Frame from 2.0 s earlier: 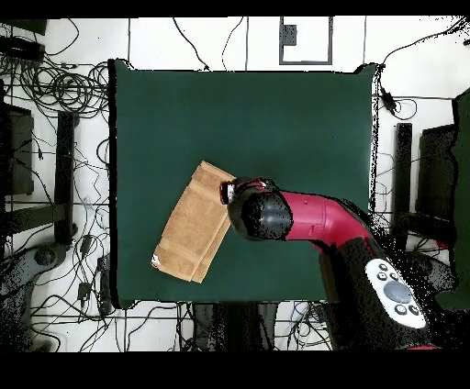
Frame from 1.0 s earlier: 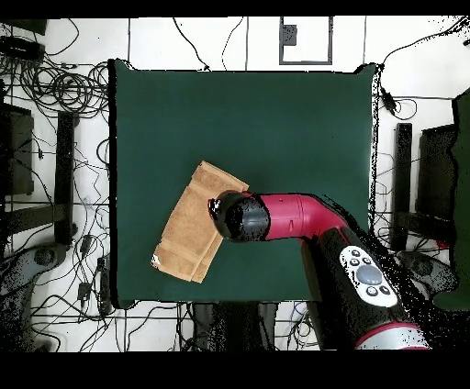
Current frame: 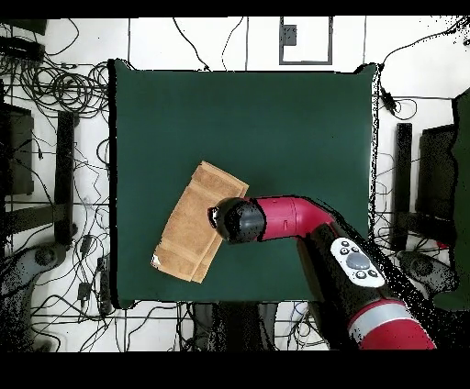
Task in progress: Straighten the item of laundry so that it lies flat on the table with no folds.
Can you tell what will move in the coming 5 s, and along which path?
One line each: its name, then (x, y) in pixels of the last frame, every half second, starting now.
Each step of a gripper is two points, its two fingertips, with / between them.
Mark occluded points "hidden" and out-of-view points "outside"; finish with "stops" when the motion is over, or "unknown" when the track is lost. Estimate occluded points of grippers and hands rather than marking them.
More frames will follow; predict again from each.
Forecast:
robot gripper: (222, 212)/(234, 211) (221, 214)/(234, 212) (227, 214)/(239, 211) (230, 216)/(242, 213) (228, 218)/(239, 215) (229, 220)/(240, 217) (229, 219)/(240, 216) (229, 219)/(239, 216) (231, 218)/(242, 215) stops

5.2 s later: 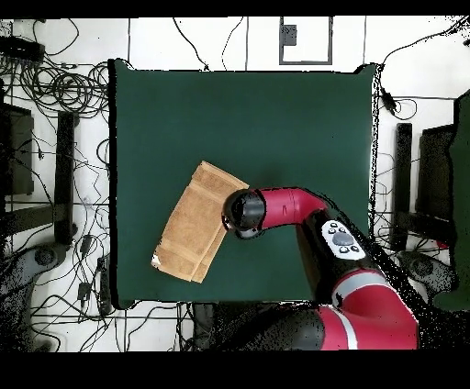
robot gripper: (234, 217)/(245, 214) (230, 217)/(240, 214) (228, 215)/(239, 212) (229, 212)/(239, 209) (229, 208)/(240, 205) (228, 207)/(239, 204) (227, 208)/(238, 205) stops

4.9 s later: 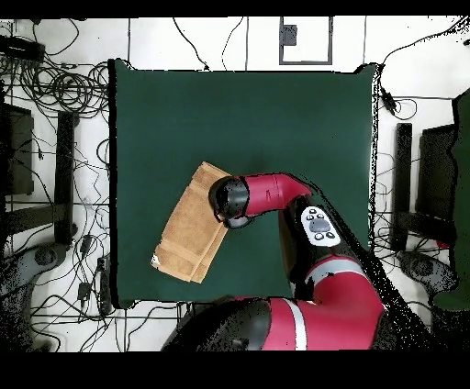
tan towel: (200, 222) (200, 222) (205, 219) (205, 219) (210, 219) (245, 215) (302, 214) (343, 215) (360, 208) (358, 197) (346, 179)
robot gripper: (225, 210)/(236, 207) (227, 209)/(236, 206) (234, 206)/(237, 205) (234, 206)/(237, 205) (240, 205)/(243, 204) (276, 204)/(279, 203) (329, 205)/(332, 205) (363, 208)/(366, 207) (376, 204)/(379, 203) (375, 195)/(378, 194) (369, 183)/(372, 182)

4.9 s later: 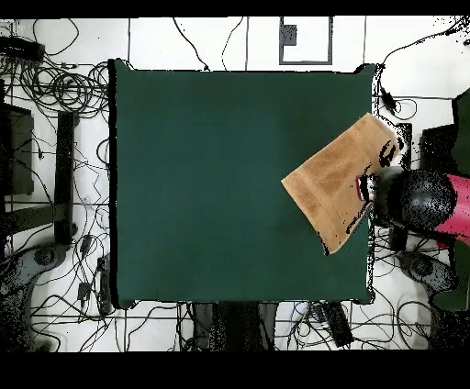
robot gripper: (369, 183)/(372, 183) (367, 181)/(370, 181) (364, 185)/(366, 184) (361, 187)/(371, 186) (359, 189)/(372, 187) (358, 189)/(371, 187) (349, 181)/(361, 179) (328, 167)/(340, 165) (312, 167)/(324, 163) (302, 168)/(313, 164) (309, 170)/(320, 167)

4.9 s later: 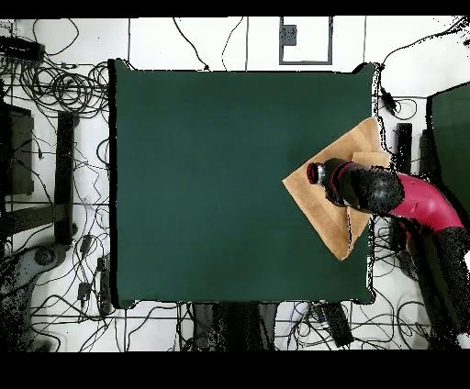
tan towel: (344, 186) (344, 186) (344, 186) (344, 186) (344, 186) (344, 186) (344, 186) (344, 186) (342, 184) (332, 172) (328, 169)
robot gripper: (309, 170)/(320, 166) (310, 174)/(321, 171) (302, 175)/(313, 171) (302, 183)/(312, 178) (300, 189)/(310, 185) (299, 188)/(310, 184) (299, 188)/(309, 183) (301, 188)/(310, 184) (299, 185)/(308, 181) (289, 163)/(298, 159) (259, 150)/(268, 145)

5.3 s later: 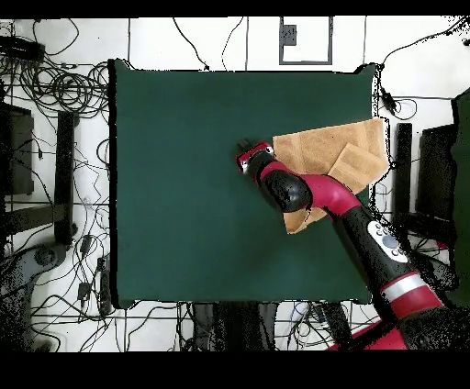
robot gripper: (238, 144)/(247, 139) (232, 149)/(241, 144) (256, 152)/(265, 147) (273, 155)/(281, 150) (274, 165)/(282, 161) (276, 175)/(284, 171) (284, 176)/(292, 172) (288, 175)/(296, 171) (291, 172)/(299, 168) (294, 169)/(301, 165) (295, 168)/(302, 164)

